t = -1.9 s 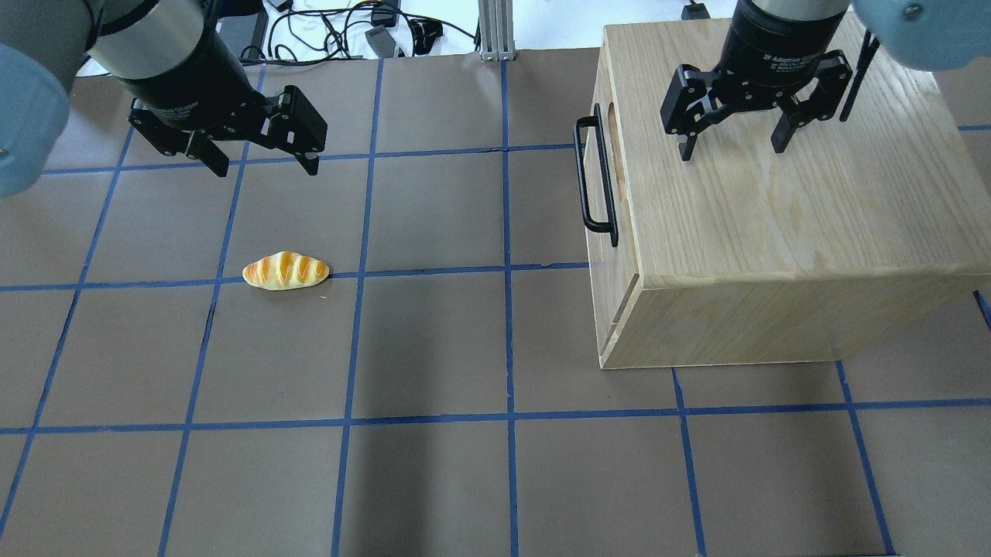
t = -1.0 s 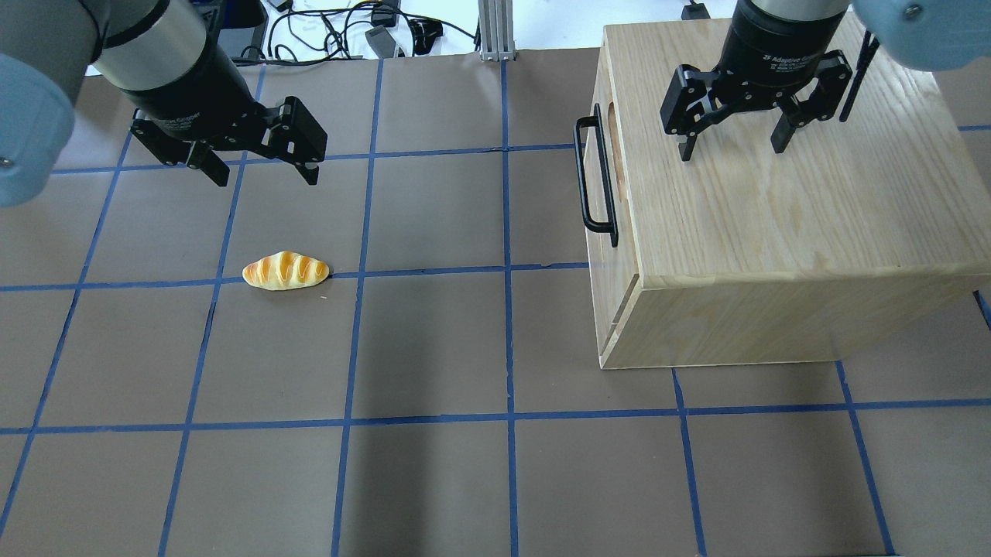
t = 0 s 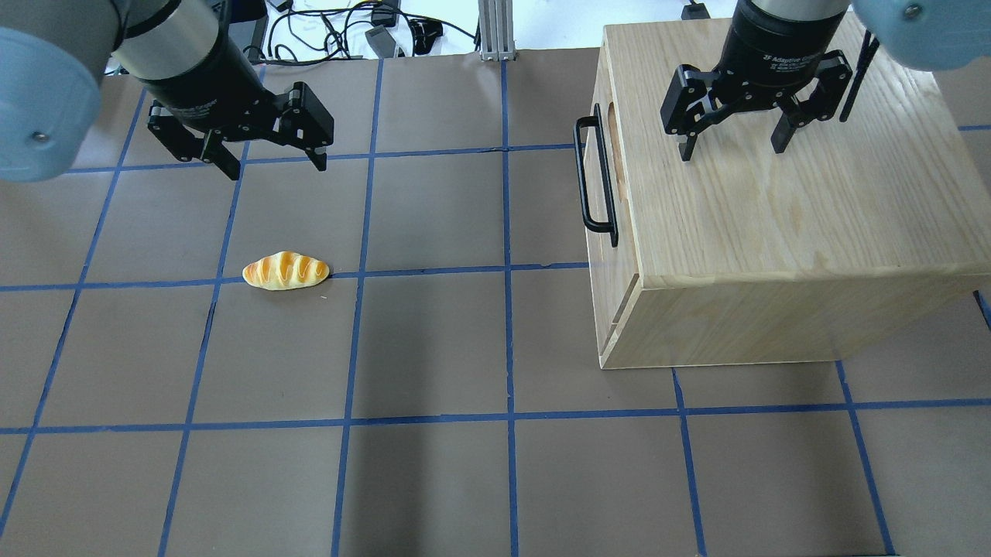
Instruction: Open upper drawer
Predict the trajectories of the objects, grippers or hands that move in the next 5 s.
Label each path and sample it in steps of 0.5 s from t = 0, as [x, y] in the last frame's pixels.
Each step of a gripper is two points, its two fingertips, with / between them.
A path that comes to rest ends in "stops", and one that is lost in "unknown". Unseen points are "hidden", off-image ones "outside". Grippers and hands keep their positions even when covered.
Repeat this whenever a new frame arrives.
wooden upper drawer with black handle: [725, 179] [725, 179] [725, 179] [725, 179] [725, 179] [725, 179] [721, 179] [711, 180] [696, 180] [682, 181] [669, 182]
robot's left gripper: [243, 173]/[322, 164] [344, 166]/[414, 149] [477, 152]/[538, 118] [527, 171]/[588, 140] [532, 184]/[593, 157] [529, 192]/[590, 166] [528, 198]/[588, 174] [513, 197]/[574, 178] [501, 198]/[563, 183] [481, 199]/[545, 187] [451, 201]/[515, 189]

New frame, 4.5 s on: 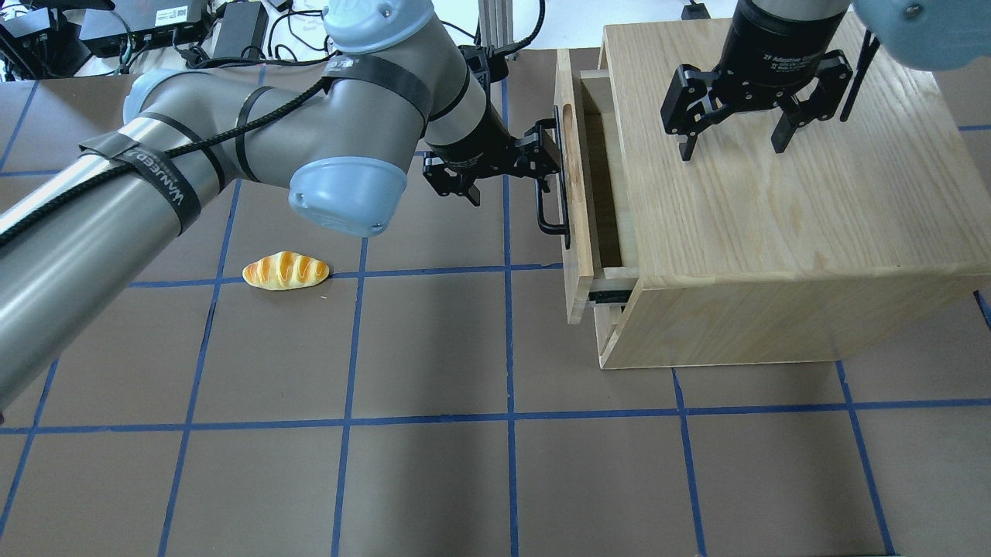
wooden upper drawer with black handle: [681, 181] [668, 182] [656, 182] [643, 183] [643, 183] [643, 183] [643, 183] [643, 183] [642, 183] [626, 183] [606, 183]
robot's left gripper: [480, 199]/[544, 187] [450, 201]/[514, 189] [423, 195]/[487, 180] [423, 193]/[486, 175] [435, 200]/[497, 181] [445, 200]/[506, 180] [445, 201]/[506, 182] [444, 204]/[505, 185] [443, 206]/[504, 188] [426, 204]/[487, 190] [405, 200]/[467, 188]

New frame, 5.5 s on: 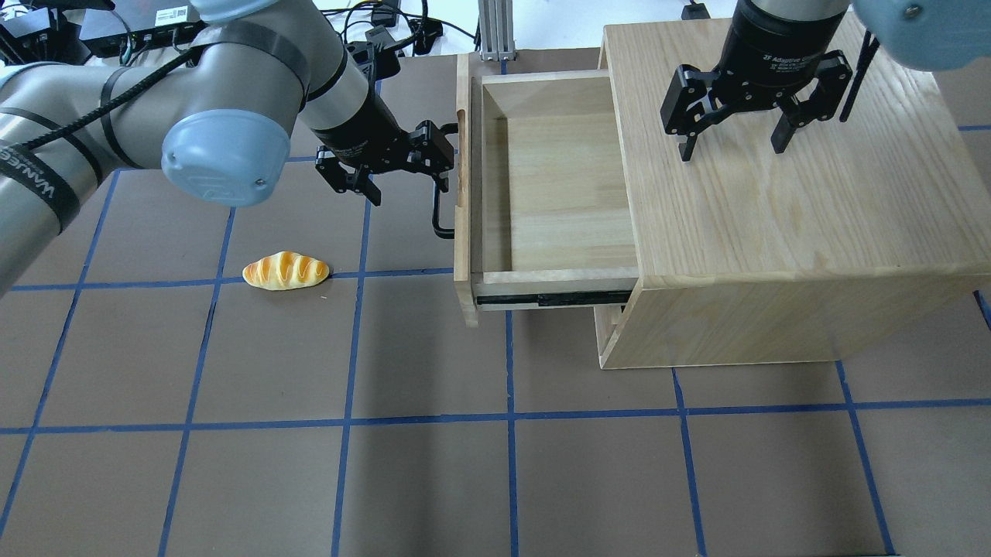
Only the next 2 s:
wooden upper drawer with black handle: [581, 184] [559, 184] stops
robot's left gripper: [382, 199]/[444, 187] [357, 200]/[419, 185] [327, 191]/[393, 173] [212, 178]/[293, 170] [182, 176]/[269, 172]

